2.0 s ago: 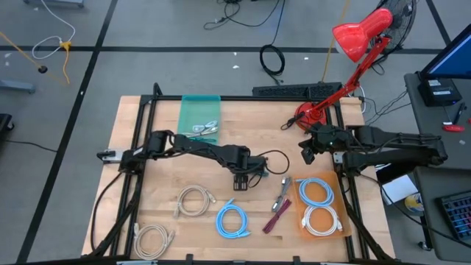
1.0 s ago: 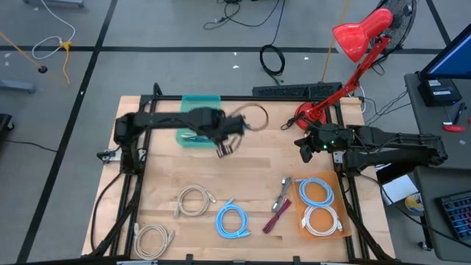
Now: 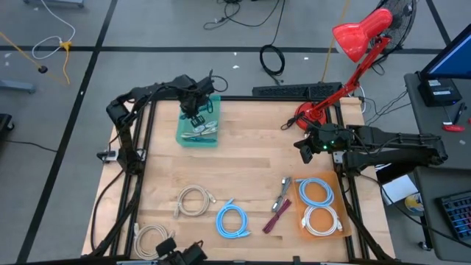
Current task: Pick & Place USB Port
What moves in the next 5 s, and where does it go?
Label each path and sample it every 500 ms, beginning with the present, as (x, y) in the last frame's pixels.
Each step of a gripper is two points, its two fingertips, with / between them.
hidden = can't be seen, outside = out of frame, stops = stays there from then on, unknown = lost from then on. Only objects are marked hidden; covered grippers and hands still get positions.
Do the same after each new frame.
robot's left gripper: (188, 115)/(189, 116) (194, 114)/(195, 115) (190, 121)/(190, 123) (188, 119)/(188, 125) (190, 108)/(192, 117) (205, 118)/(208, 126) (211, 153)/(215, 163) (204, 169)/(208, 179) (183, 179)/(190, 187) (180, 182)/(186, 189) (186, 184)/(188, 185)

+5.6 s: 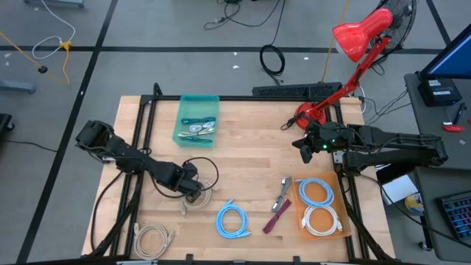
beige coiled cable: (197, 194) (208, 181) (220, 168) (229, 152) (240, 153) (245, 154) (249, 156) (251, 156) (255, 160) (275, 181) (298, 191)
robot's left gripper: (187, 184)/(187, 184) (192, 179)/(192, 179) (214, 161)/(214, 162) (222, 139)/(222, 139) (235, 136)/(235, 137) (242, 138)/(242, 138) (246, 140)/(246, 140) (246, 140)/(246, 141) (218, 127)/(220, 132) (197, 121)/(199, 126) (197, 145)/(198, 149)
robot's right gripper: (292, 143)/(292, 143) (292, 143)/(292, 143) (287, 143)/(287, 143) (272, 142)/(272, 141) (261, 146)/(262, 144) (261, 148)/(262, 146) (257, 148)/(258, 146) (257, 148)/(257, 148) (258, 147)/(258, 147) (286, 177)/(286, 177) (304, 184)/(304, 184)

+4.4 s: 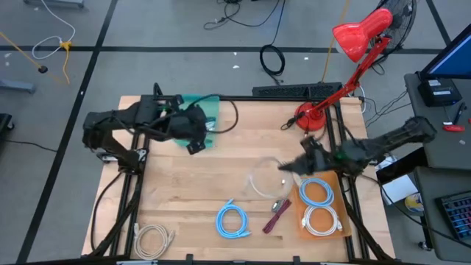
beige coiled cable: (270, 178) (296, 191) (308, 190) (323, 187) (321, 191) (316, 195) (316, 195) (316, 194) stops
robot's left gripper: (199, 119)/(201, 124) (195, 139)/(197, 144) (200, 152)/(202, 156) stops
robot's right gripper: (279, 167)/(279, 167) (304, 183)/(304, 184) (307, 183)/(307, 183) (329, 169)/(331, 169) (322, 183)/(324, 182) (316, 188)/(317, 188) (323, 190)/(329, 189) (330, 185)/(334, 184) (328, 185)/(332, 184) stops

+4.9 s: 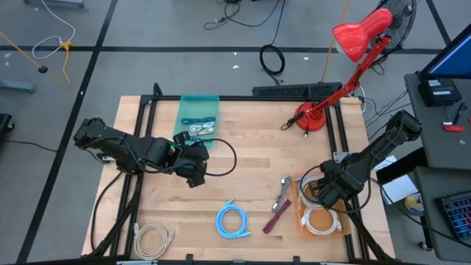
robot's left gripper: (202, 154)/(203, 159) (202, 154)/(203, 159) (204, 155)/(206, 159) (210, 153)/(212, 157) (221, 150)/(224, 153) (223, 159)/(226, 163) (222, 180)/(224, 184) (221, 186)/(223, 190) (222, 187)/(224, 191) (216, 204)/(218, 208) (214, 216)/(215, 220)
robot's right gripper: (325, 183)/(331, 181) (324, 183)/(334, 180) (310, 174)/(321, 173) (287, 148)/(294, 147) (276, 135)/(277, 133) (267, 139)/(270, 135) (267, 150)/(271, 146) (281, 179)/(284, 172) (284, 193)/(285, 185) (278, 198)/(285, 193) (277, 209)/(282, 207)

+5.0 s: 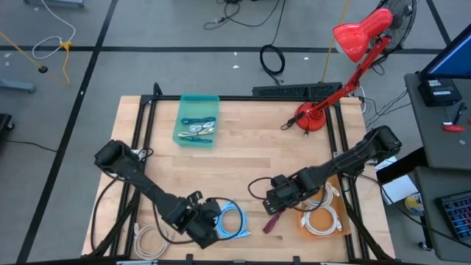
robot's left gripper: (214, 216)/(215, 220) (212, 218)/(214, 223) (212, 218)/(214, 222) (214, 215)/(217, 218) (216, 212)/(219, 214) stops
robot's right gripper: (277, 209)/(282, 207) (257, 207)/(259, 203) (284, 208)/(281, 201) (287, 201)/(280, 194) (285, 203)/(279, 196) (283, 200)/(279, 195) (282, 197)/(282, 197) (283, 198)/(282, 196) (284, 201)/(280, 193) (286, 197)/(284, 190) (288, 198)/(286, 190)

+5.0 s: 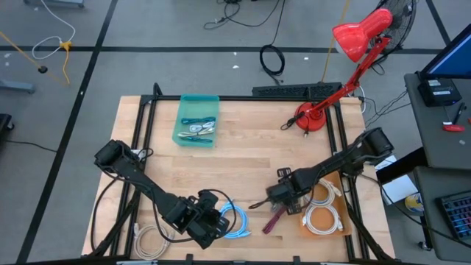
gray bundled cable: (281, 195) (274, 188) (257, 160) (244, 138) (240, 130) (239, 125) (239, 125) (234, 124) (206, 104) (196, 106) (198, 107)
robot's left gripper: (219, 211)/(222, 214) (219, 211)/(223, 214) (225, 193)/(228, 195) (206, 143)/(209, 145) (232, 123)/(233, 127) (240, 124)/(240, 133) (244, 121)/(245, 127) (239, 123)/(239, 124) (211, 103)/(211, 104) (201, 108)/(201, 109) (197, 102)/(197, 103)
robot's right gripper: (288, 198)/(286, 190) (278, 189)/(278, 189) (250, 168)/(250, 168) (244, 146)/(244, 146) (238, 137)/(238, 137) (238, 131)/(238, 131) (238, 132)/(238, 132) (237, 138)/(237, 134) (240, 149)/(238, 143) (241, 155)/(238, 148) (242, 158)/(239, 152)

